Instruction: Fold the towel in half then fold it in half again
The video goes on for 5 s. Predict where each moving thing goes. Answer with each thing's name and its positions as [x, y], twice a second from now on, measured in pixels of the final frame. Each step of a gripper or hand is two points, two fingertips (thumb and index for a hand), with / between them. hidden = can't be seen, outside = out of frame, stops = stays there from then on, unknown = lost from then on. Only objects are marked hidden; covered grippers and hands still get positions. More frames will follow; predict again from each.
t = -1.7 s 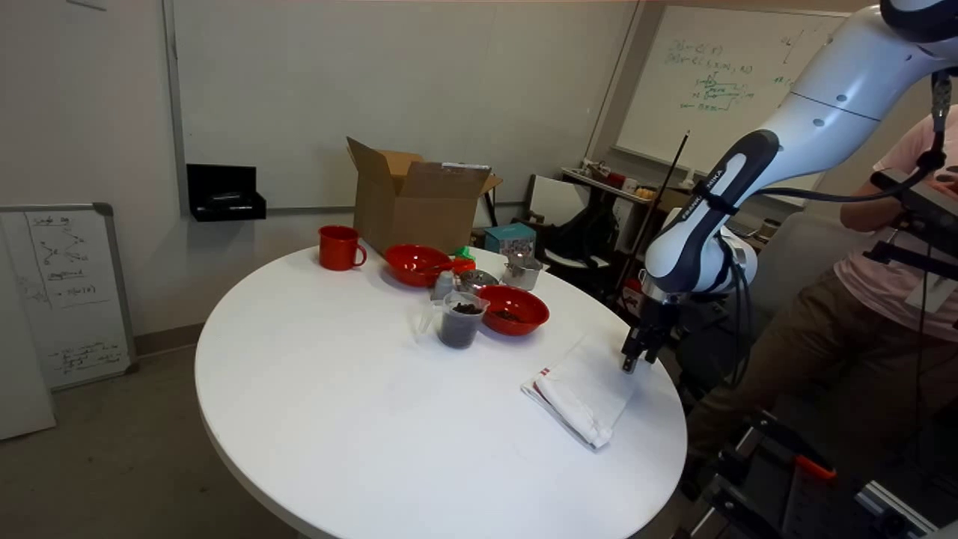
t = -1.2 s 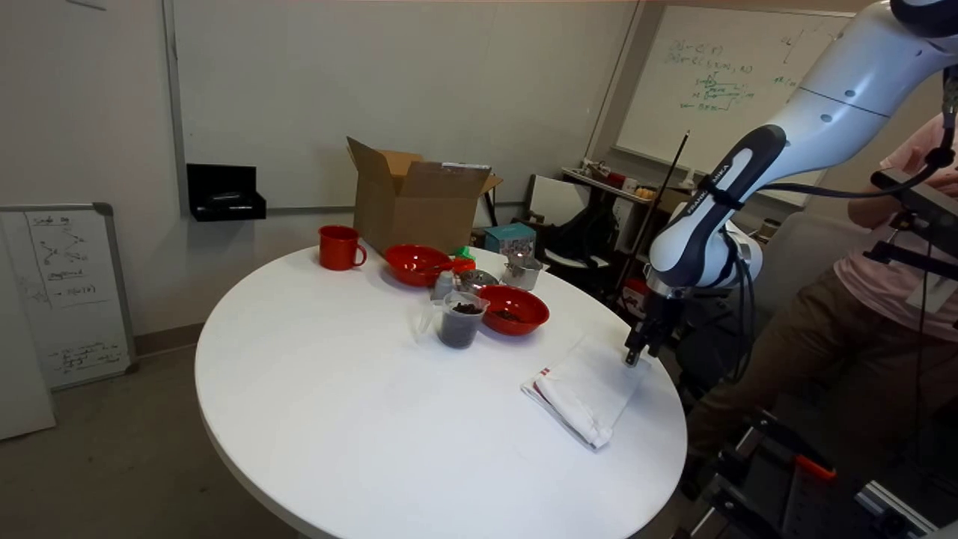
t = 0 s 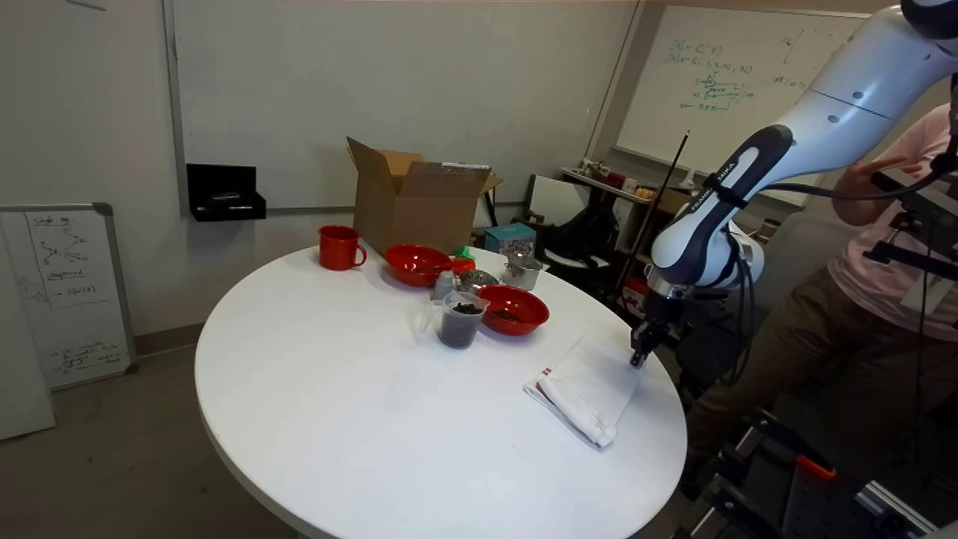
white towel with red stripe: [590, 388] [590, 374] [590, 361] [590, 357] [586, 364] [588, 376] [587, 386] [576, 392] stops
gripper: [637, 366]/[634, 367] [626, 347]/[625, 348] [632, 311]/[631, 312] [632, 304]/[631, 306] [617, 330]/[617, 332] [623, 357]/[623, 360] [628, 377]/[628, 379] [598, 377]/[597, 386] [604, 369]/[600, 394] [632, 365]/[620, 389] [631, 374]/[612, 390]

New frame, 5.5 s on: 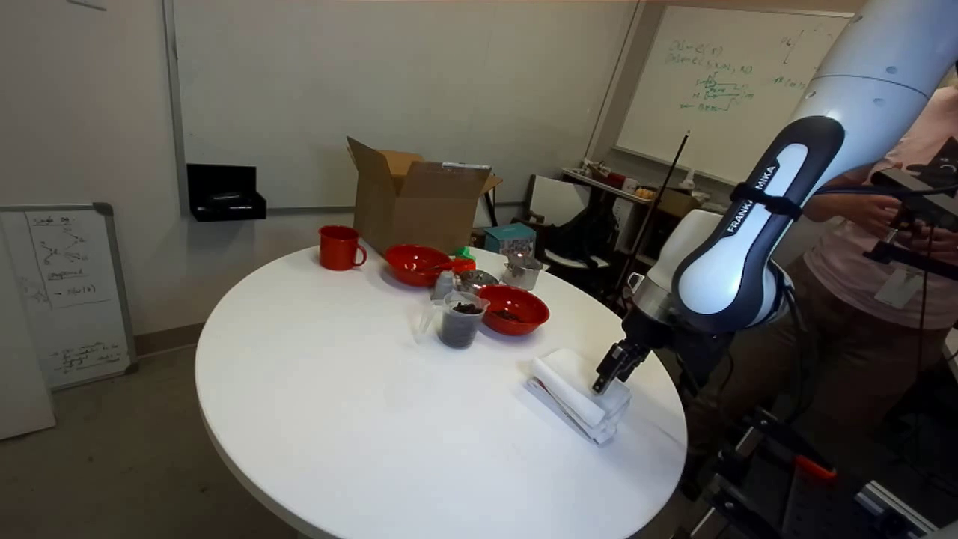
white towel with red stripe: [578, 394] [578, 394] [578, 395] [578, 395] [580, 395] [586, 391] [596, 374] [600, 366] [593, 380] [589, 390] [604, 372]
human hand: [895, 199]/[898, 214] outside outside outside [768, 57]/[798, 66] outside [835, 260]/[853, 271] outside outside outside outside
gripper: [617, 379]/[595, 392] [618, 390]/[596, 402] [633, 396]/[610, 405] [635, 395]/[612, 403] [623, 399]/[611, 404] [617, 395]/[614, 396] [631, 362]/[629, 363] [632, 350]/[630, 351] [626, 373]/[624, 374] [621, 383]/[619, 385] [635, 353]/[633, 354]

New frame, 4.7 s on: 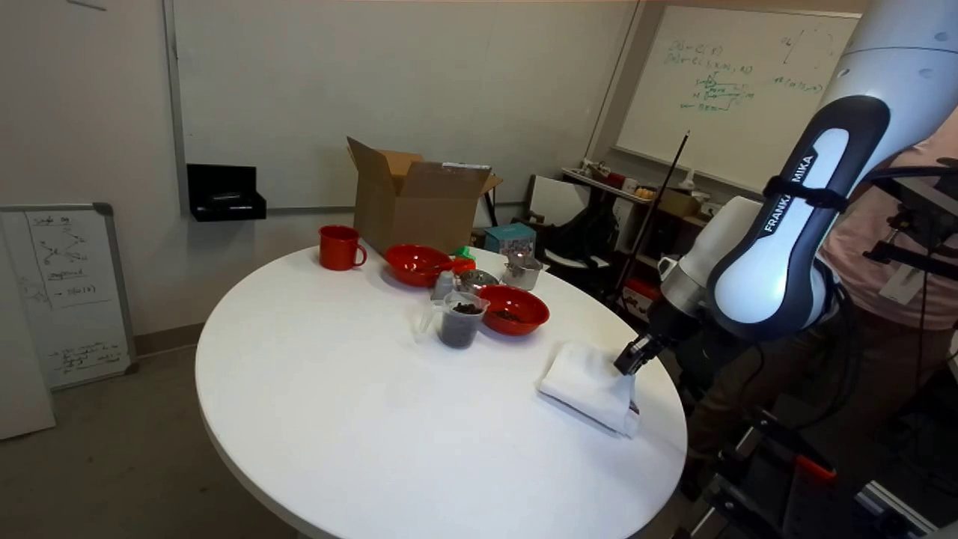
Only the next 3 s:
white towel with red stripe: [590, 388] [616, 361] [620, 370] stops
gripper: [622, 374]/[620, 376] [648, 341]/[643, 343] [648, 336]/[627, 343] [655, 340]/[625, 348] stops

